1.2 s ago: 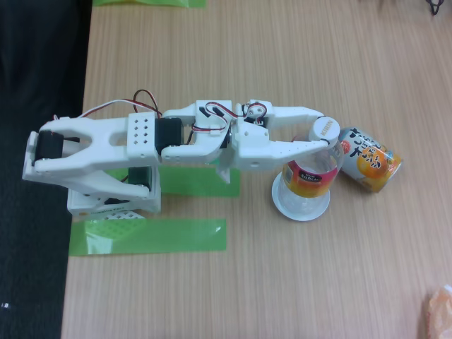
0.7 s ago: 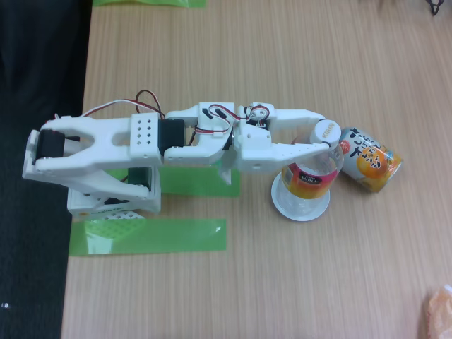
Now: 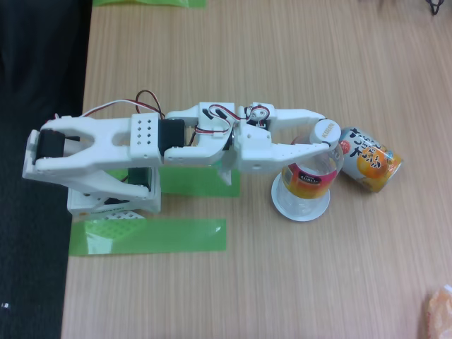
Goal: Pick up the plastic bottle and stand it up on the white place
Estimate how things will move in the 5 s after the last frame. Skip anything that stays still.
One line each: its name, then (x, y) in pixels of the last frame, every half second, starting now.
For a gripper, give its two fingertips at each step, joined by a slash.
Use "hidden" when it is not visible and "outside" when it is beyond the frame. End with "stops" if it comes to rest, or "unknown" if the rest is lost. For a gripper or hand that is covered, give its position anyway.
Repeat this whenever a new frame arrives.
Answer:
gripper: (331, 143)/(328, 126) (331, 143)/(328, 119) (331, 143)/(327, 116) (324, 133)/(320, 106) (276, 146)/(277, 109) (247, 140)/(231, 106) (148, 98)/(122, 86) (61, 85)/(61, 85) (33, 86)/(33, 86) stops

